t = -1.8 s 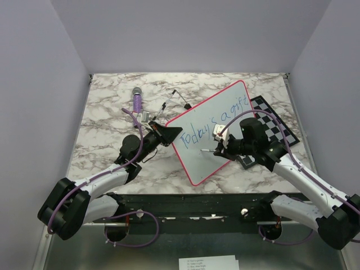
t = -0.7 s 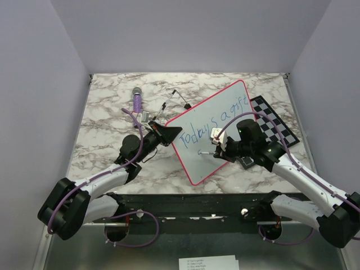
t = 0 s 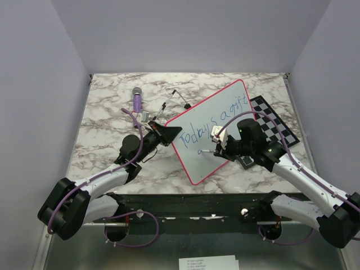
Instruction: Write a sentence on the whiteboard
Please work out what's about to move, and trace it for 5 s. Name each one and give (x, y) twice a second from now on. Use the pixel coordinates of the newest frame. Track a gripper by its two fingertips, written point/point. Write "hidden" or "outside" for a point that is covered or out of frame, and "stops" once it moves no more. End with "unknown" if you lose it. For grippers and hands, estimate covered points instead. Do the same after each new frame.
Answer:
white marker pen: (213, 151) (212, 149) (215, 157) (212, 154) (213, 150) (214, 149) (214, 147) (216, 147) (217, 149) (215, 149) (221, 139)
robot's right gripper: (215, 152)/(215, 151) (214, 150)/(215, 149) (218, 158)/(218, 156) (213, 156)/(213, 155) (215, 150)/(216, 148) (216, 150)/(217, 149) (216, 148)/(217, 147) (219, 146)/(220, 145) (219, 150)/(219, 149) (216, 149)/(217, 148) (222, 140)/(223, 139)

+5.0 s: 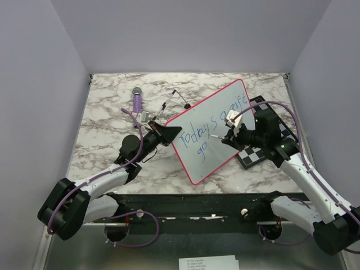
robot's right gripper: (222, 140)/(223, 139) (223, 137)/(223, 136) (223, 138)/(223, 137) (225, 146)/(226, 145) (223, 137)/(224, 136) (222, 137)/(223, 136) (224, 144)/(225, 143) (224, 146)/(225, 145) (223, 142)/(223, 141) (221, 145)/(222, 144) (225, 148)/(226, 147)

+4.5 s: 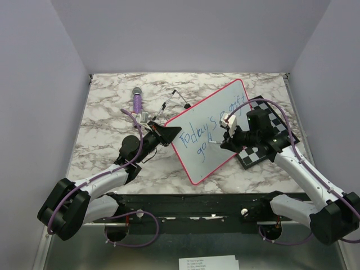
white marker pen: (220, 143) (220, 143) (220, 143) (220, 143) (221, 145) (222, 144) (223, 143) (224, 145) (227, 141) (233, 135) (240, 130)
robot's right gripper: (221, 145)/(222, 144) (225, 148)/(225, 147) (222, 146)/(223, 145) (221, 145)/(221, 144) (222, 148)/(223, 147) (224, 146)/(225, 145) (224, 145)/(225, 144) (225, 147)/(226, 146) (229, 143)/(229, 142) (234, 136)/(234, 135) (242, 133)/(243, 132)

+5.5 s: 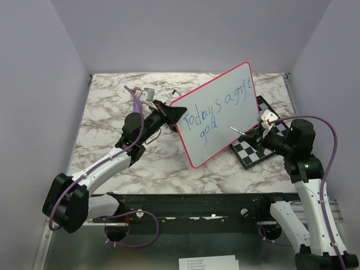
red-framed whiteboard: (217, 114) (205, 96) (184, 92) (165, 89) (168, 93) (167, 95) (166, 97) (165, 100) stops
robot's left gripper: (185, 106)/(185, 106) (173, 91)/(173, 91) (145, 81)/(145, 81) (139, 89)/(139, 89) (141, 91)/(141, 91) (141, 94)/(141, 94) (139, 101)/(139, 101) (136, 101)/(139, 101) (130, 101)/(138, 100) (117, 104)/(131, 100) (106, 110)/(120, 101)

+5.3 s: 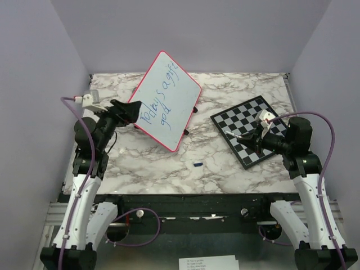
white marker pen: (236, 136) (236, 136) (237, 137) (237, 137) (237, 137) (237, 137) (237, 137) (238, 138) (238, 138) (233, 144) (228, 150)
robot's left gripper: (126, 104)/(141, 102) (170, 136)/(185, 144) (187, 157)/(196, 169) (197, 161)/(200, 168) (195, 165)/(197, 170) (199, 165)/(201, 169) (201, 166)/(201, 167) (199, 165)/(200, 168) (198, 166)/(198, 166) (192, 163)/(192, 163) (203, 148)/(203, 148)
robot's right gripper: (238, 138)/(239, 137) (239, 138)/(239, 137) (238, 139)/(239, 138) (239, 139)/(240, 138) (239, 139)/(240, 138) (239, 140)/(240, 139) (239, 140)/(240, 139) (240, 140)/(241, 139) (240, 141)/(240, 140) (236, 144)/(237, 143) (226, 152)/(227, 151)

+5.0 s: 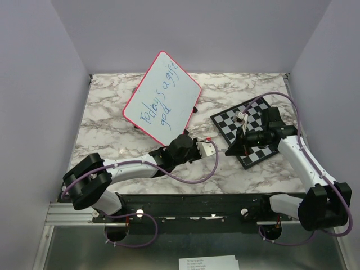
robot's left gripper: (204, 147)/(204, 147) (207, 148)/(207, 148) (205, 150)/(205, 150) (206, 151)/(206, 151) (207, 152)/(207, 152) (208, 152)/(208, 152) (208, 154)/(208, 154) (208, 154)/(208, 154) (210, 154)/(210, 154) (214, 153)/(214, 153) (226, 145)/(226, 145)

